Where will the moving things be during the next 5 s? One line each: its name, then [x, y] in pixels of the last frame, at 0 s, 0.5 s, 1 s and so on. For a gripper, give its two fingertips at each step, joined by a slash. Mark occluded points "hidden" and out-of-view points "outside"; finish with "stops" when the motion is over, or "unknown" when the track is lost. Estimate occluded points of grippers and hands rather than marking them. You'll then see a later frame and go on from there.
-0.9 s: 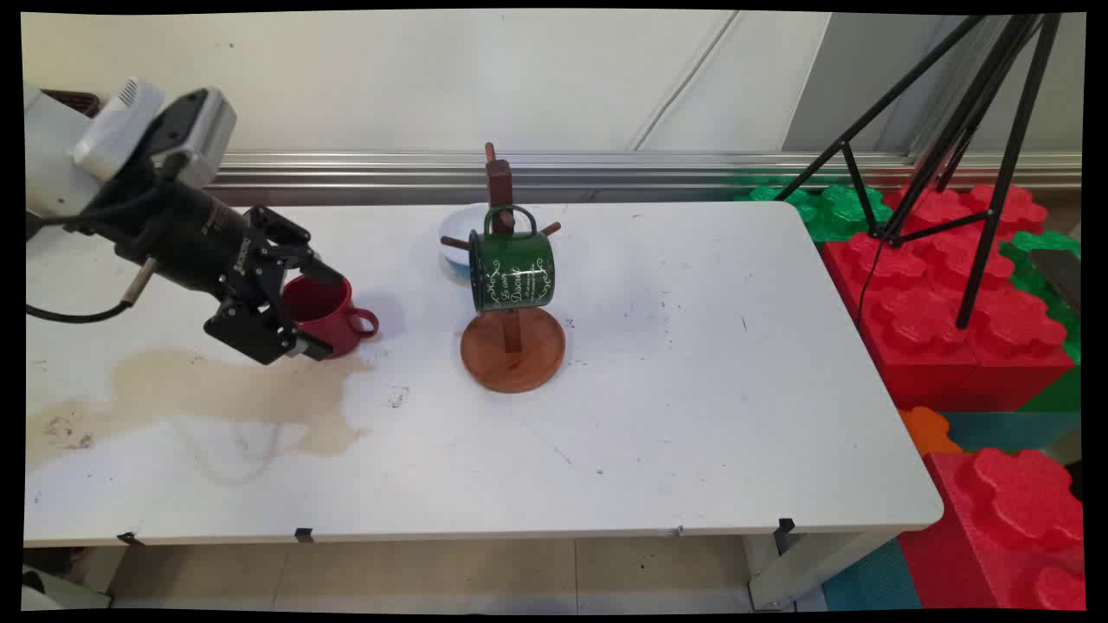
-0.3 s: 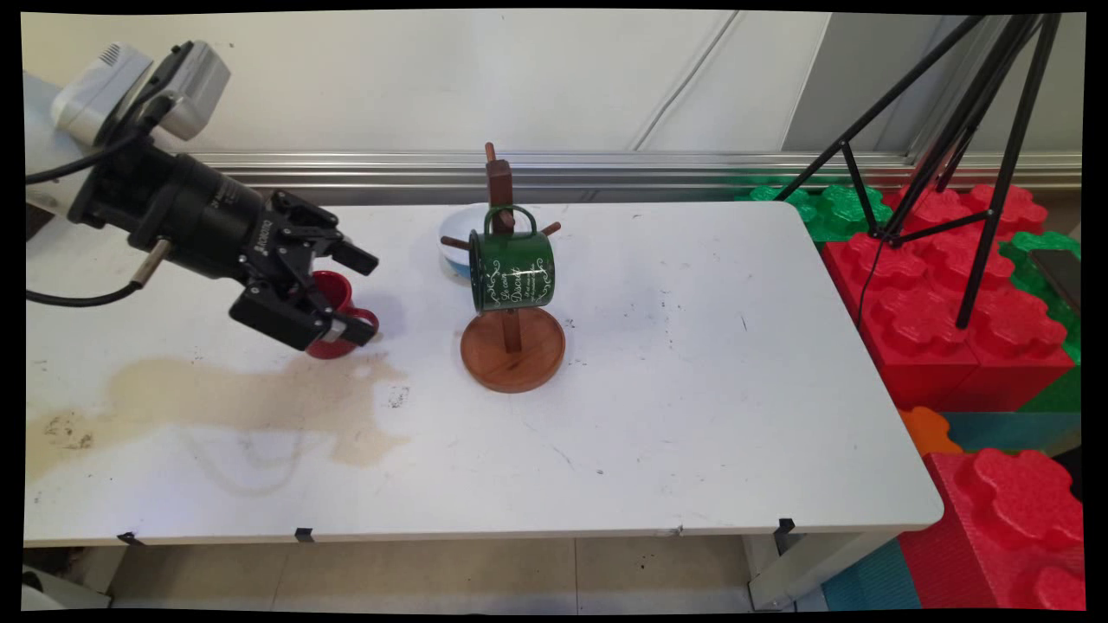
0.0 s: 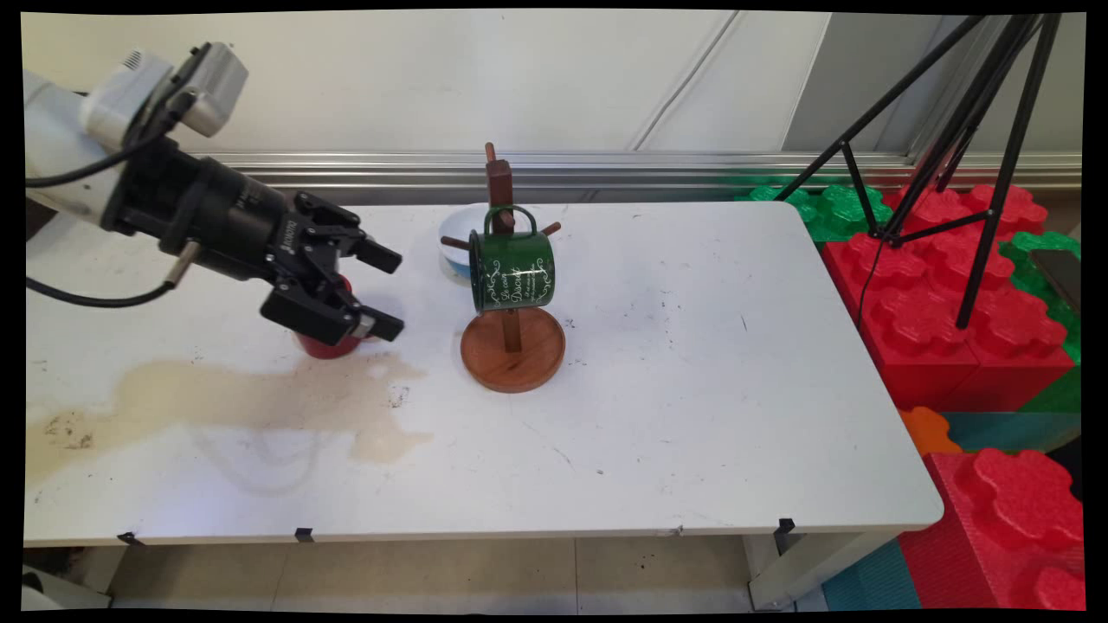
black robot gripper: [400, 329]/[398, 263] [435, 330]/[428, 268] [471, 332]/[455, 272] [490, 329]/[472, 269] [508, 326]/[489, 266] [521, 323]/[499, 265] [527, 320]/[505, 265] [530, 309]/[519, 282] [527, 306]/[523, 292] [526, 302]/[523, 288] [529, 295]/[525, 281]

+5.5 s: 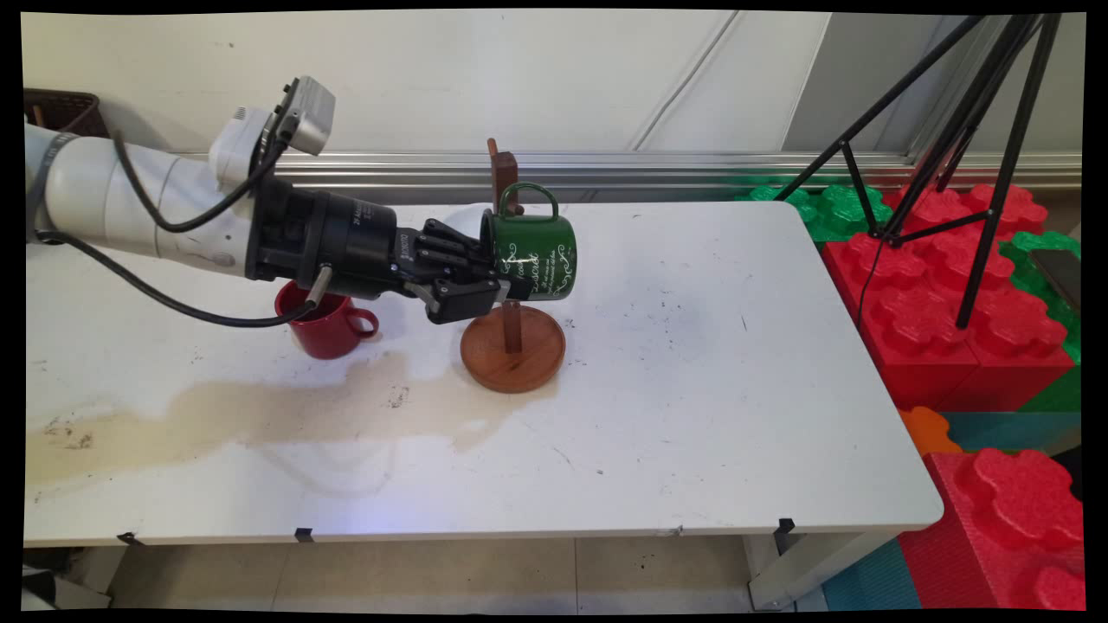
green mug with white pattern: [530, 253] [523, 270] [509, 294] [477, 324] [434, 347] [393, 366] [357, 372] [333, 375] [320, 378] [314, 383] [317, 391]
black robot gripper: [532, 287]/[528, 273] [523, 306]/[520, 292] [505, 331]/[504, 317] [467, 362]/[468, 348] [419, 383]/[421, 370] [374, 400]/[377, 389] [338, 404]/[342, 393] [314, 405]/[317, 395] [302, 408]/[306, 397] [297, 412]/[301, 402] [295, 423]/[303, 389]

